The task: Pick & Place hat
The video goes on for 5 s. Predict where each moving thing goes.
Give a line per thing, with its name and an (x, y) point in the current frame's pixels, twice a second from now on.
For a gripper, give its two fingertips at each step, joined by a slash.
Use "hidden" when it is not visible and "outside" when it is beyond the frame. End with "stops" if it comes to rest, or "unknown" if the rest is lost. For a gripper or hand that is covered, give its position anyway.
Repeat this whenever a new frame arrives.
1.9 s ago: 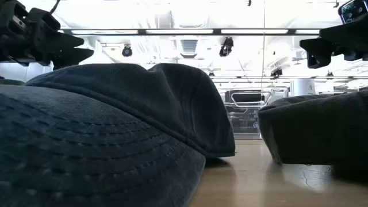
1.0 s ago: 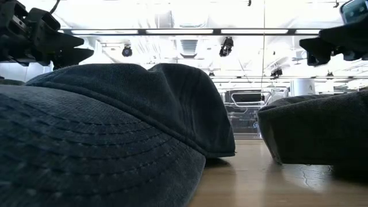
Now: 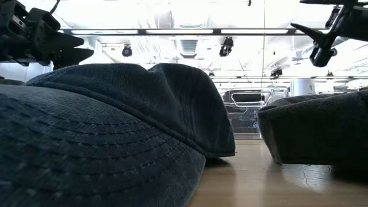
dark grey baseball cap: (321, 129) (321, 129) (321, 129) (321, 129) (321, 129) (312, 131) (304, 133) (300, 133) (297, 132) (295, 131) (286, 124)
robot's left gripper: (92, 56)/(83, 47) (92, 57)/(83, 47) (92, 57)/(83, 48) (92, 54)/(84, 42) (91, 54)/(84, 40) (91, 54)/(84, 40) (91, 54)/(84, 40) (92, 48)/(84, 34) (92, 48)/(83, 34) stops
robot's right gripper: (298, 4)/(289, 24) (293, 7)/(288, 29) outside outside outside outside outside outside outside outside outside/(348, 130)

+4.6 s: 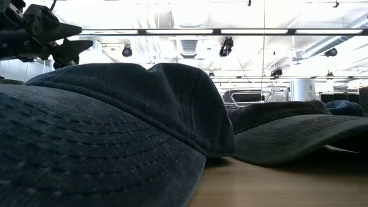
dark grey baseball cap: (294, 131) (283, 122) (272, 113) (259, 82) (263, 42) (312, 96) (319, 119) (319, 122) (324, 122) (323, 117) (322, 117)
robot's left gripper: (91, 47)/(82, 35) (92, 48)/(83, 37) (92, 51)/(83, 40) (92, 51)/(83, 39) outside (96, 43)/(94, 23) outside (234, 35)/(240, 3) (264, 145)/(280, 137) (315, 128)/(337, 120) (335, 84)/(358, 73)
robot's right gripper: outside (361, 167)/(332, 131) (284, 111)/(280, 89) (276, 35)/(277, 35) outside (365, 36)/(366, 36) outside outside outside outside outside

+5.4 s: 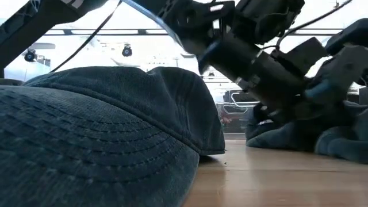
dark grey baseball cap: (316, 131) (316, 126) (296, 125) (291, 108) (264, 56) (245, 49) (239, 99) (238, 108) (235, 110) stops
robot's left gripper: (331, 153)/(356, 154) (308, 117)/(327, 115) (297, 118)/(314, 117) (292, 78)/(309, 71) outside outside (160, 23)/(168, 24) (151, 22)/(160, 21) (137, 19)/(144, 17) (53, 66)/(54, 65) outside
robot's right gripper: outside outside (347, 93)/(359, 102) (338, 87)/(338, 87) (290, 5)/(290, 6) (266, 34)/(266, 34) (250, 84)/(250, 84) (252, 102)/(254, 99) (255, 70)/(260, 71) (257, 70)/(260, 77) (264, 87)/(265, 93)

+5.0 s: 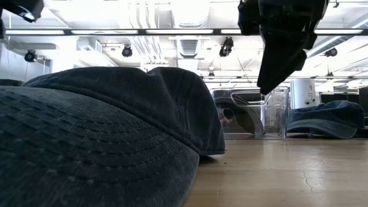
washed blue baseball cap: (102, 139) (102, 139) (102, 139) (102, 139) (102, 139) (102, 139) (102, 139) (95, 138) (82, 137) (68, 135) (63, 130)
olive grey baseball cap: (8, 86) hidden hidden hidden hidden hidden (11, 86) hidden hidden (263, 128) (263, 128)
robot's left gripper: outside outside outside outside outside outside outside outside outside (279, 106)/(294, 95) (205, 89)/(206, 89)
robot's right gripper: (262, 87)/(264, 94) (259, 81)/(262, 90) (262, 60)/(265, 73) (266, 46)/(269, 60) (278, 72)/(280, 81) (284, 82)/(286, 90) (275, 55)/(279, 68) (335, 20)/(337, 38) outside outside outside

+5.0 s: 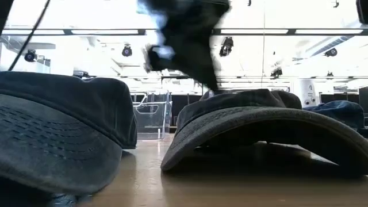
washed blue baseball cap: (63, 130) (56, 126) (69, 131) (76, 135) (83, 138) stops
olive grey baseball cap: (263, 128) (263, 128) (275, 133) (284, 130) (293, 126) (295, 127) (286, 138) (315, 121) (322, 122) (322, 122) (290, 120)
robot's left gripper: (218, 90)/(219, 89) (154, 148)/(159, 147) (198, 151)/(204, 149) (257, 49)/(262, 41) (229, 83)/(232, 79) (234, 110)/(236, 105) (256, 148)/(260, 145) (260, 136)/(264, 135) (294, 53)/(300, 45) (360, 73)/outside (257, 127)/(262, 125)
robot's right gripper: outside (292, 60)/(301, 84) (323, 148)/(344, 165) (323, 133)/(339, 150) outside outside (323, 121)/(333, 144) outside outside outside outside

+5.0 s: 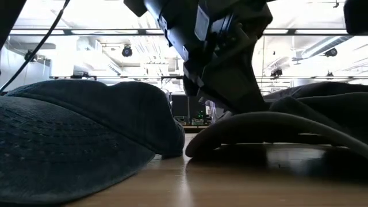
washed blue baseball cap: (83, 138) (71, 136) (71, 135) (68, 132) stops
olive grey baseball cap: (290, 120) (261, 124) (256, 124) (238, 125) (237, 125) (268, 124) (280, 128) (277, 125) (290, 111) (287, 122) (285, 133)
robot's left gripper: (257, 127)/(262, 125) (228, 83)/(232, 79) (181, 127)/(182, 124) (281, 91)/(287, 83) (167, 83)/(158, 75) (327, 67)/(332, 59) (255, 94)/(254, 94) (224, 128)/(221, 128) (247, 123)/(247, 122) (249, 128)/(249, 128) (261, 120)/(264, 118)
robot's right gripper: outside outside outside outside outside outside outside (310, 114)/(367, 171) (337, 56)/outside outside outside

